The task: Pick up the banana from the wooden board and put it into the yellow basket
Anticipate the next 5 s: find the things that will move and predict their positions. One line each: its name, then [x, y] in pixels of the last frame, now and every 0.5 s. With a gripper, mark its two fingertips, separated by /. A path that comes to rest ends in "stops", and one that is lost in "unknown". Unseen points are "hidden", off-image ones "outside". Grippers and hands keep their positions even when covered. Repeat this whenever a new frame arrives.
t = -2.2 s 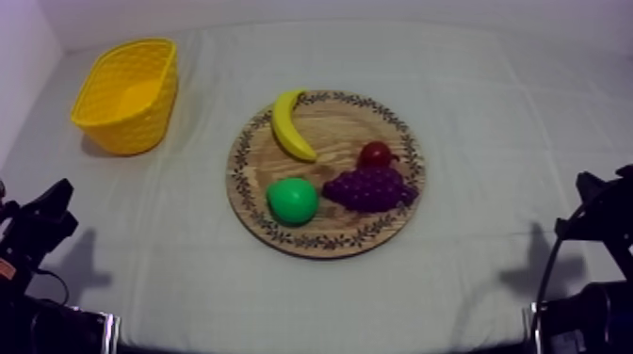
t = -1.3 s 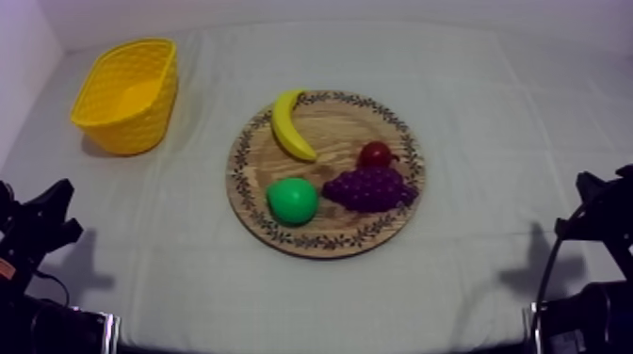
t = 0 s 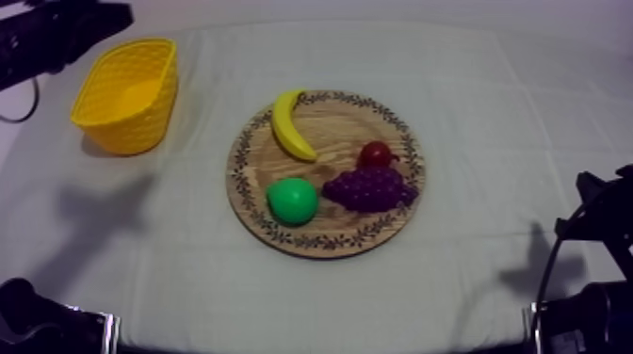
yellow banana: [288, 128] [288, 128] [288, 128] [288, 128] [288, 128] [288, 128] [288, 128] [288, 128] [281, 133] [266, 104] [195, 54]
robot's left gripper: [127, 20]/[127, 20] [213, 30]/[214, 30] [238, 52]/[246, 49] [236, 92]/[249, 90] [238, 106]/[280, 104] [254, 117]/[301, 109] [260, 135]/[304, 124] [263, 136]/[303, 131] [268, 141]/[291, 138] [270, 123]/[293, 121] [185, 55]/[210, 47]

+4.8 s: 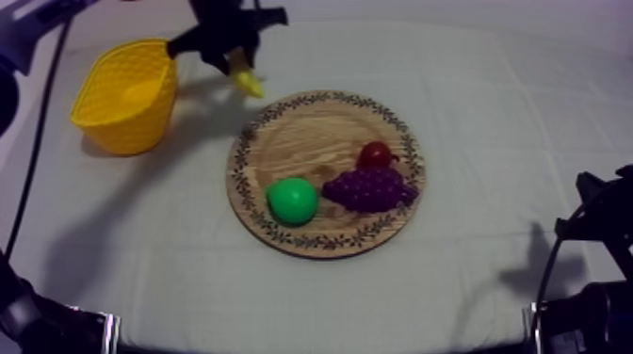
yellow banana: [238, 66] [131, 37] [108, 69] [117, 86] [125, 97] [133, 107] stops
robot's left gripper: [229, 78]/[253, 72] [123, 51]/[146, 41] [96, 85]/[116, 74] [113, 102]/[132, 92] [122, 105]/[141, 96] [127, 103]/[153, 91] [126, 87]/[147, 78] [105, 63]/[115, 61] [52, 116]/[54, 117] [40, 167]/[40, 167] [63, 195]/[63, 195]

